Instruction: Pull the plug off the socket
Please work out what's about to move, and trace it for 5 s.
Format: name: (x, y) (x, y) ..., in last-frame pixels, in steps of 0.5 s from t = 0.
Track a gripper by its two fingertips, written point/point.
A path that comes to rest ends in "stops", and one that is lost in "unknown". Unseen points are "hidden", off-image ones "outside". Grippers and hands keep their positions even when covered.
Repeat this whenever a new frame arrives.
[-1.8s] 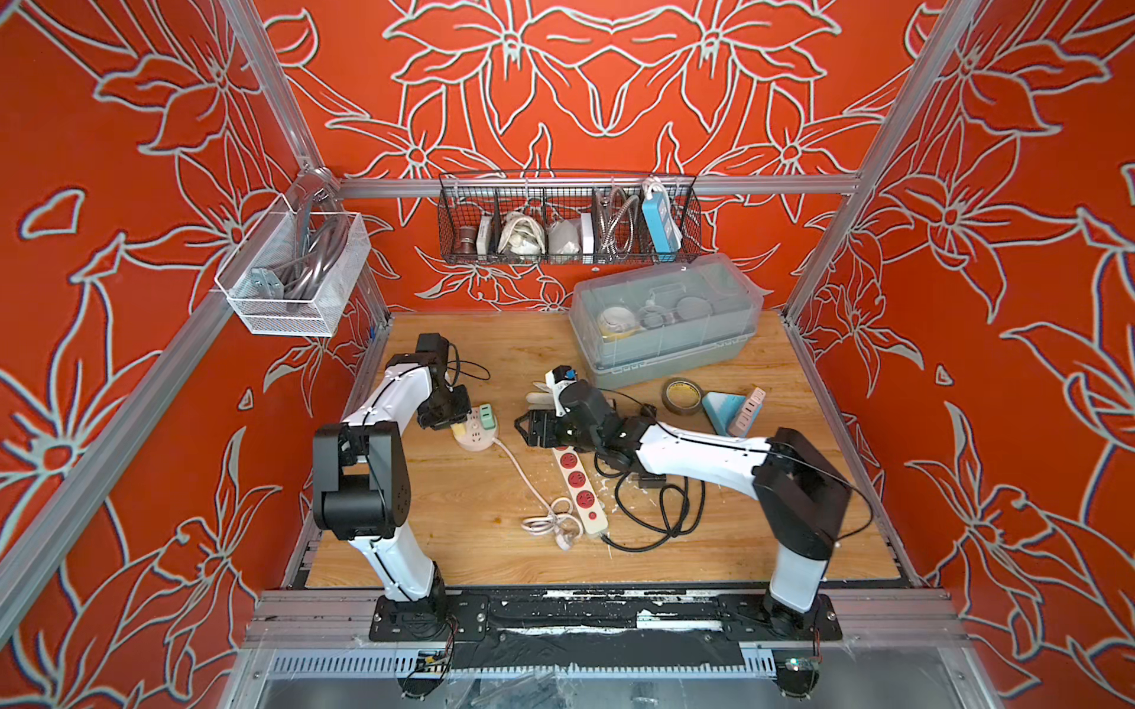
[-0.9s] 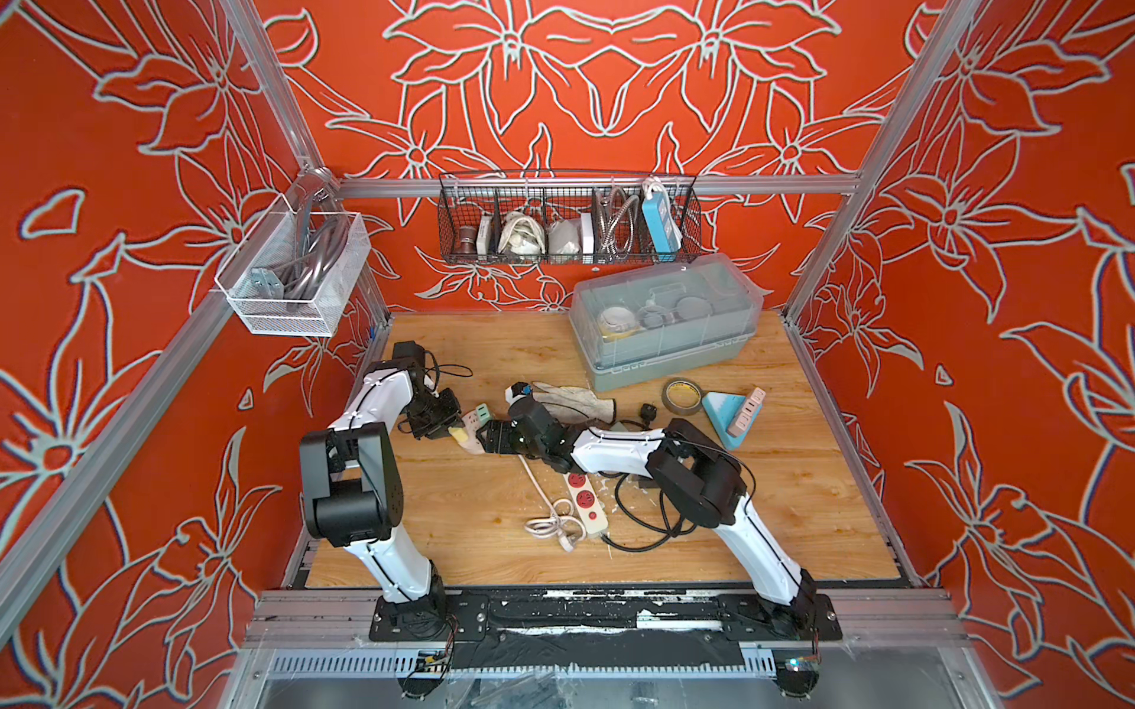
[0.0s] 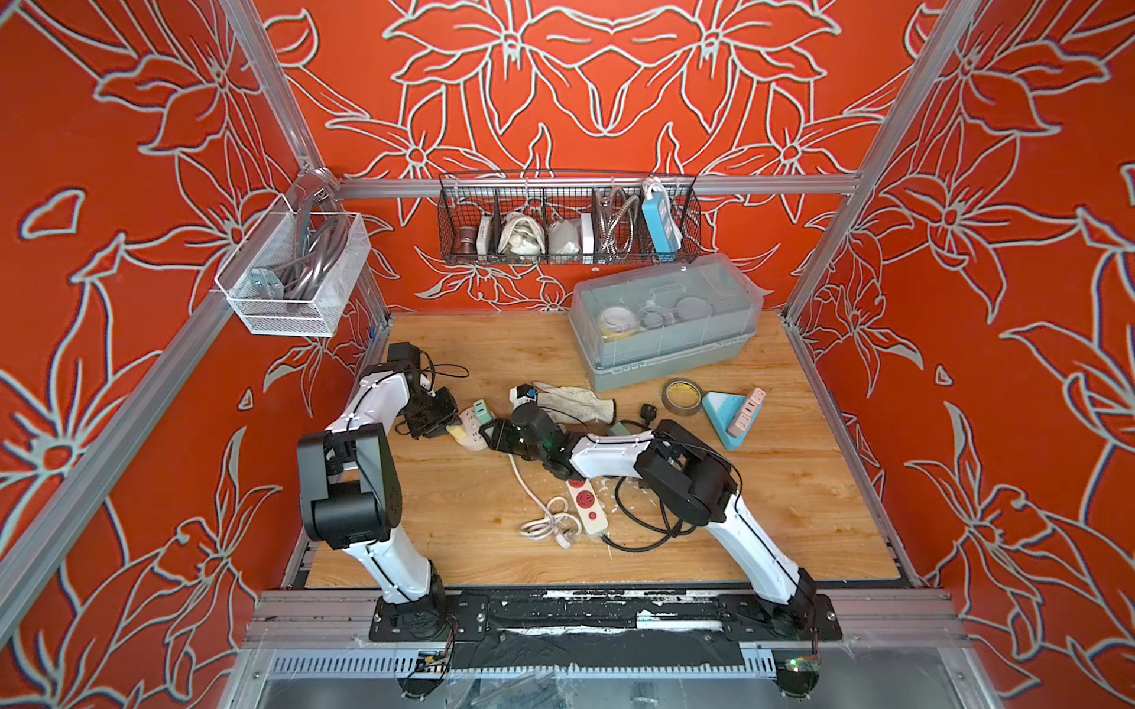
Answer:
yellow plug: (456, 431) (459, 429) (457, 428) (442, 432) (437, 443) (427, 437) hidden (420, 432) stops
robot's left gripper: (452, 429)/(461, 422) (454, 426)/(462, 418) (449, 434)/(458, 427) (444, 428)/(453, 421) (435, 444)/(441, 434) (413, 454)/(428, 429) (445, 427)/(467, 412) (467, 433)/(486, 422) (472, 427)/(484, 420) (473, 426)/(482, 420) (466, 425)/(475, 418)

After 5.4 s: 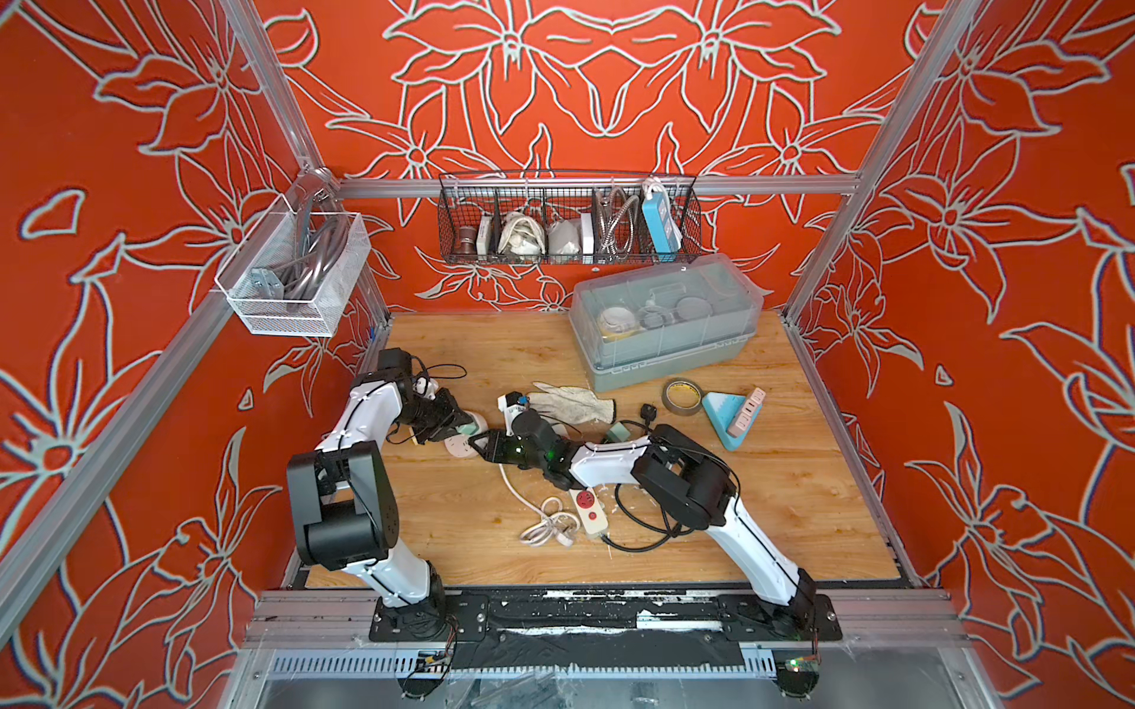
green plug: (466, 427) (466, 425) (465, 429) (455, 428) (438, 428) (440, 448) (450, 466) (453, 476) hidden hidden hidden
robot's left gripper: (461, 428)/(468, 420) (461, 425)/(470, 418) (458, 429)/(466, 421) (444, 429)/(449, 420) (436, 431)/(442, 422) (434, 447)/(439, 437) (451, 474)/(456, 463) (434, 490)/(447, 465) (460, 458)/(487, 436) (555, 455)/(599, 457) (574, 445)/(617, 455)
robot's right gripper: (472, 440)/(481, 441) (473, 439)/(483, 440) (473, 441)/(483, 442) (479, 439)/(489, 441) (482, 432)/(494, 435) (471, 425)/(499, 426) (519, 418)/(554, 404) (570, 442)/(606, 424) (644, 435)/(686, 425) (724, 427)/(767, 435) (728, 415)/(756, 426)

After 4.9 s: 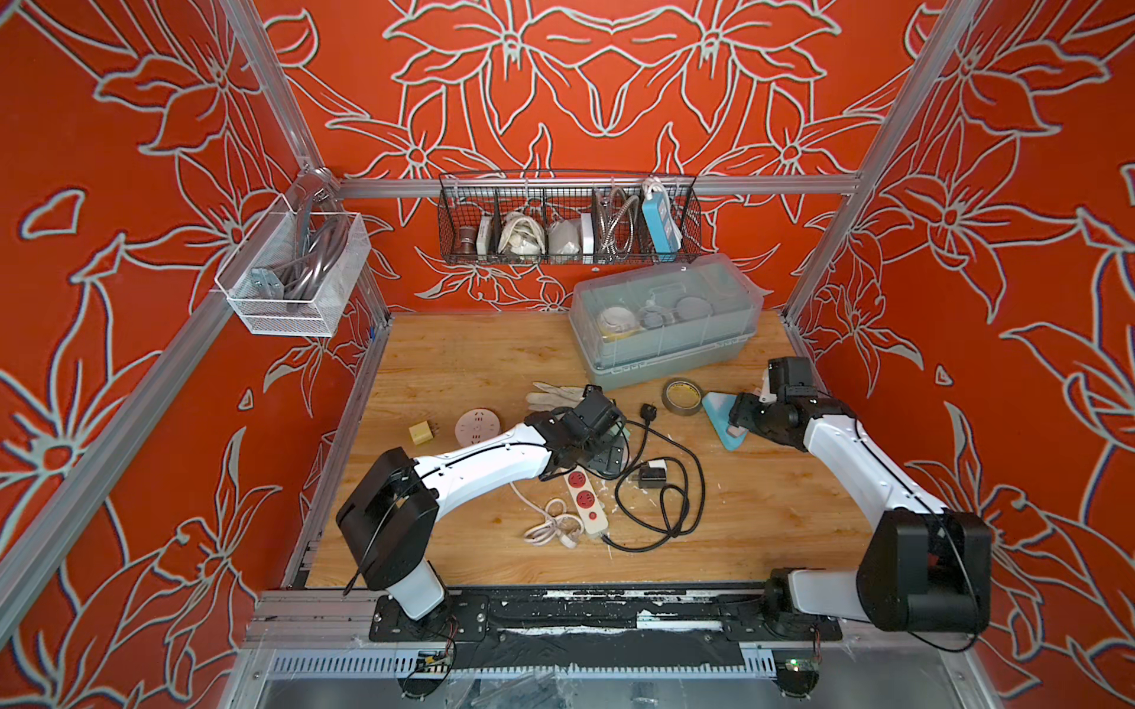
blue triangular socket: (727, 415) (727, 417) (726, 424) (728, 452) (727, 454) stops
pink plug: (740, 425) hidden hidden hidden hidden (743, 463) (742, 463) stops
pink plug: (757, 395) hidden (751, 401) (753, 426) hidden hidden hidden hidden hidden hidden hidden
robot's left gripper: (573, 443)/(616, 453) (582, 447)/(624, 455) (618, 442)/(655, 447) (672, 443)/(700, 442) (689, 447)/(715, 444) (697, 447)/(719, 444) (700, 448)/(718, 443) (708, 438)/(719, 434) (701, 439)/(711, 435) stops
robot's right gripper: (731, 413)/(760, 425) (728, 423)/(752, 431) (736, 431)/(749, 435) (739, 463)/(752, 468) (738, 457)/(763, 466) (741, 432)/(764, 440) (740, 434)/(762, 442) (738, 436)/(759, 443) (734, 436)/(756, 448) stops

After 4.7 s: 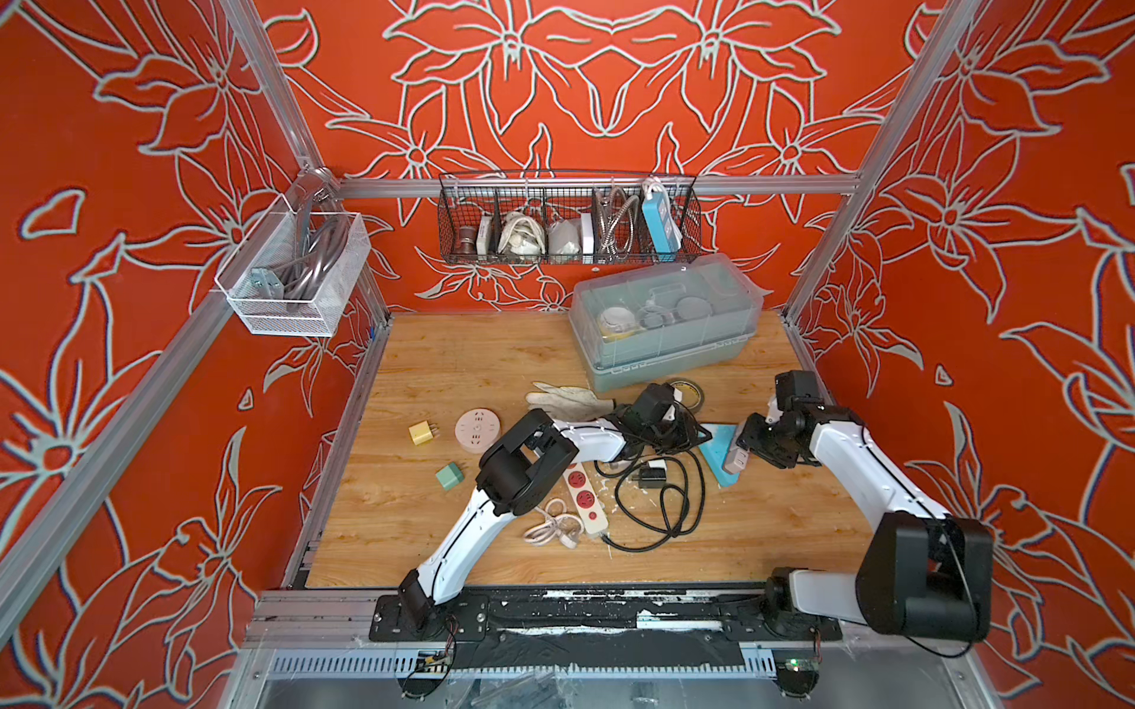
pink plug: (734, 463) (734, 463) (733, 464) (732, 464) hidden hidden hidden (768, 495) stops
robot's right gripper: (738, 442)/(759, 453) (730, 445)/(755, 458) (725, 459)/(742, 467) (732, 462)/(744, 469) (754, 444)/(766, 452) (773, 479)/(785, 488) (763, 481)/(780, 494) (759, 452)/(788, 471) (728, 434)/(752, 447) (725, 444)/(737, 451) (726, 444)/(737, 450)

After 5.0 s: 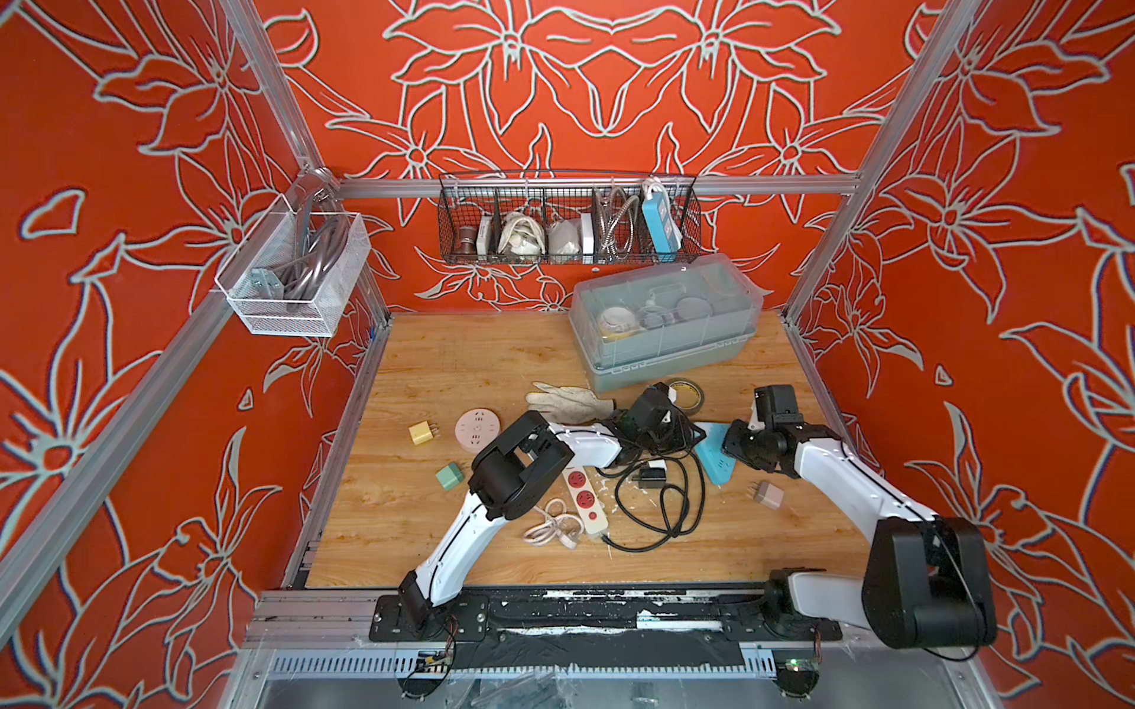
robot's right gripper: (726, 444)/(737, 450) (730, 444)/(739, 452) (740, 450)/(750, 458) (741, 437)/(751, 446) (774, 404)/(783, 413) (775, 413)/(783, 423) (777, 421)/(791, 439) (779, 408)/(801, 431) (747, 419)/(768, 435) (740, 433)/(751, 440) (744, 433)/(754, 440)

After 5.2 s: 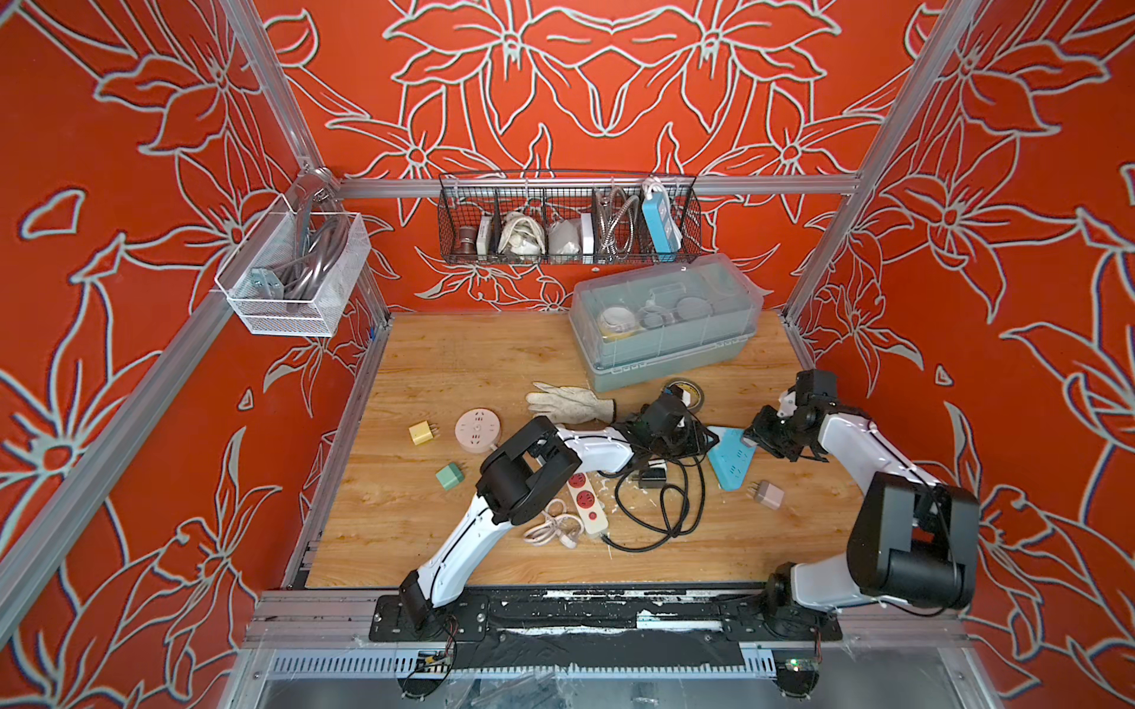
pink plug: (752, 438) hidden hidden hidden (750, 403) stops
robot's left gripper: (701, 444)/(712, 442) (700, 444)/(711, 442) (697, 442)/(712, 440) (683, 441)/(709, 440) (659, 438)/(701, 442) (633, 443)/(675, 453) (587, 415)/(631, 425) (473, 417)/(518, 417) (432, 430)/(475, 428) (448, 420)/(489, 421) (447, 418)/(487, 419)
robot's right gripper: (748, 433)/(758, 441) (756, 413)/(766, 420) (759, 408)/(769, 415) (756, 401)/(766, 409) (741, 395)/(750, 403) (743, 397)/(761, 412) (744, 386)/(782, 405) (737, 423)/(782, 432) (727, 416)/(771, 415) (713, 414)/(755, 408) (715, 415)/(757, 410)

